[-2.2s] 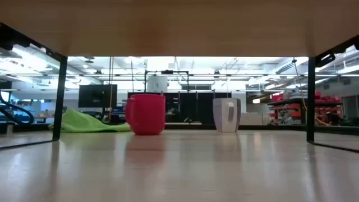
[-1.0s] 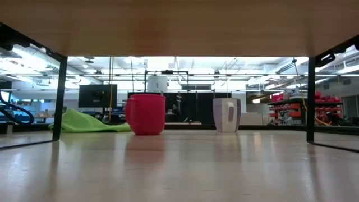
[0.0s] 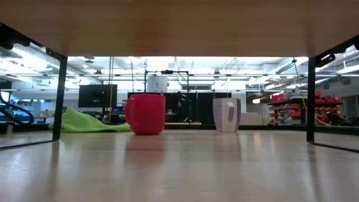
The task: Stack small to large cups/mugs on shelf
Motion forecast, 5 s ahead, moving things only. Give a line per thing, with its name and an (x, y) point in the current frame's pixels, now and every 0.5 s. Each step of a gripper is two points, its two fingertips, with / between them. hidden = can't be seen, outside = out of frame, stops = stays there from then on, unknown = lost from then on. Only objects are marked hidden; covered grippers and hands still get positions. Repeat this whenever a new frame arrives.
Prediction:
right gripper: outside outside outside outside outside outside outside outside (234, 62)/(238, 63) (230, 76)/(236, 77) (234, 93)/(239, 94)

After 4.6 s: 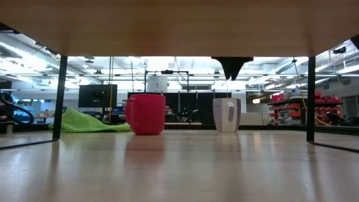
right gripper: (227, 79)/(233, 80) (236, 96)/(241, 98) (230, 101)/(236, 102) (233, 92)/(239, 93) (237, 83)/(242, 84) (240, 76)/(245, 78) (245, 78)/(248, 82) (249, 81)/(251, 86) (242, 90)/(244, 97) (230, 101)/(234, 107) (224, 104)/(230, 109)

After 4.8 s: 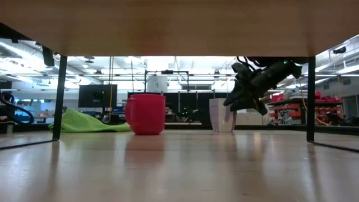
white and purple mug: (223, 115) (224, 114) (225, 114) (225, 113) (216, 98) (225, 54) hidden hidden hidden hidden hidden
right gripper: (224, 104)/(231, 110) (223, 104)/(230, 108) (223, 103)/(229, 107) (222, 103)/(228, 105) (216, 84)/(222, 88) outside outside outside outside outside outside

